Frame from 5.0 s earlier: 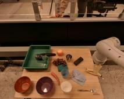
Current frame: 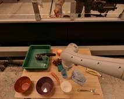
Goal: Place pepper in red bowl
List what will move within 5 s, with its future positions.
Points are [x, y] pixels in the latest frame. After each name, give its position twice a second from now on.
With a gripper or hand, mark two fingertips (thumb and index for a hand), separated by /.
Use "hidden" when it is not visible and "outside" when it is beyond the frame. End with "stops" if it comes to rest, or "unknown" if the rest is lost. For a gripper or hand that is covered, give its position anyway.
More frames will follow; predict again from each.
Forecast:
human hand: [55, 14]/[57, 17] [54, 14]/[56, 17] [54, 14]/[55, 16] [53, 14]/[55, 16] [53, 14]/[54, 16] [53, 14]/[53, 16] [52, 13]/[52, 16] [52, 13]/[51, 16] [51, 13]/[51, 16] [51, 13]/[50, 15] [50, 13]/[49, 15]
robot's right gripper: [69, 75]/[62, 63] [67, 76]/[61, 64] [65, 77]/[60, 64] [64, 78]/[59, 65] [63, 78]/[59, 66] [62, 79]/[58, 66] [62, 79]/[58, 66] [61, 80]/[57, 67] [62, 80]/[57, 68] [61, 81]/[56, 68] [61, 81]/[56, 69]

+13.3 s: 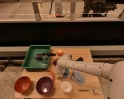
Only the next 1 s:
robot's right gripper: [57, 78]/[55, 71] [58, 79]/[52, 68] [59, 78]/[49, 69]

